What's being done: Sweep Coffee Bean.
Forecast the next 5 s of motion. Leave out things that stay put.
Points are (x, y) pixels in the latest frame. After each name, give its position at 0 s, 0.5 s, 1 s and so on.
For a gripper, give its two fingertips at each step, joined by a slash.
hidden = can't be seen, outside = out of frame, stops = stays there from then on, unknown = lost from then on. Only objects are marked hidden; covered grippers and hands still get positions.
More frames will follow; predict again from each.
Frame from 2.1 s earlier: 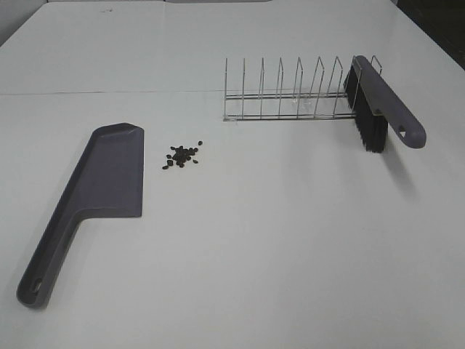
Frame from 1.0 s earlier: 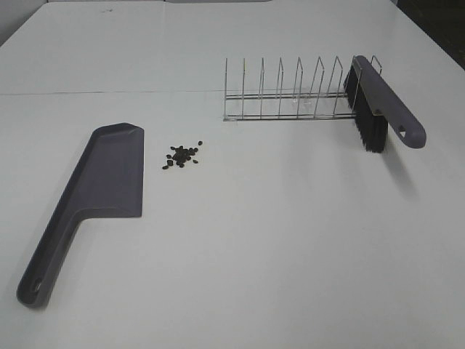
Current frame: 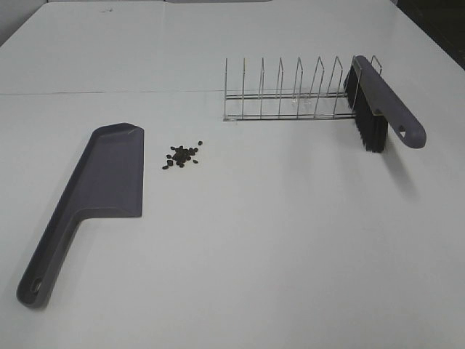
left gripper: outside outside outside outside outside outside outside (0, 170)/(30, 169) (2, 213)/(51, 212) (16, 238)/(73, 237) (28, 251)/(80, 250)

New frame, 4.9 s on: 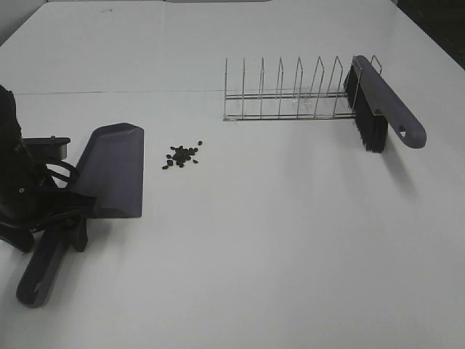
gray dustpan: (92, 196) (90, 193) (89, 189) (87, 177) stops
left gripper: (27, 252)/(81, 251) (34, 246)/(73, 246) (41, 240)/(66, 241) (39, 229)/(65, 230) stops
right gripper: outside outside outside outside outside outside (430, 21)/(464, 20) (397, 22)/(444, 22) (373, 59)/(420, 56) (365, 85)/(408, 83) (368, 93)/(397, 91)

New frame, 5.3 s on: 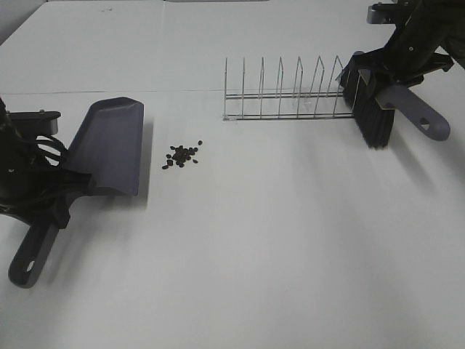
gray dustpan: (86, 174) (86, 174) (88, 186) (99, 195) stops
gray brush with black bristles: (386, 101) (396, 73) (407, 32) (360, 80) (293, 148) (231, 147) (170, 136) (206, 76) (322, 32) (389, 71) (412, 116)
pile of coffee beans: (182, 156) (182, 156) (182, 156) (182, 156) (182, 156) (145, 169) (103, 184) (97, 189) stops
left gripper: (38, 227)/(64, 228) (38, 227)/(64, 228) (39, 237)/(65, 238) (49, 245)/(75, 246) stops
right gripper: (371, 97)/(390, 95) (381, 70)/(403, 67) (397, 27)/(420, 24) (337, 78)/(362, 75) (268, 146)/(291, 142) (207, 146)/(231, 141) (147, 136)/(173, 131) (183, 70)/(209, 65) (298, 21)/(324, 16) (370, 64)/(395, 60) (395, 113)/(419, 110)

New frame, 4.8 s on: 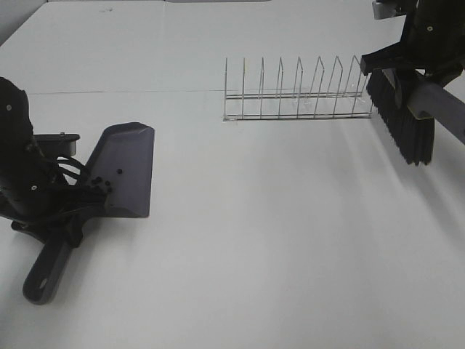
gray dustpan: (100, 196) (100, 196) (100, 196) (100, 196) (100, 196) (101, 193) (115, 180) (146, 181) stops
gray brush with black bristles: (416, 111) (405, 124) (396, 109) (389, 106) (382, 104) stops
pile of coffee beans: (97, 189) (97, 189) (97, 189) (97, 189) (97, 189) (100, 186) (111, 176) (142, 178) stops
left gripper: (50, 245)/(76, 246) (50, 245)/(76, 246) (50, 245)/(76, 246) (50, 245)/(76, 246) (50, 245)/(76, 247) (52, 242)/(78, 244) (68, 230)/(93, 232) (99, 229)/(126, 231) (100, 224)/(133, 226) (66, 203)/(110, 206) outside
right gripper: (400, 108)/(424, 105) (388, 121)/(411, 117) (379, 107)/(401, 103) (373, 100)/(399, 97) (368, 94)/(399, 91) (364, 85)/(411, 82) (360, 72)/(411, 70) (369, 92)/(424, 87) (403, 109)/(462, 105) (448, 155)/(464, 153) outside

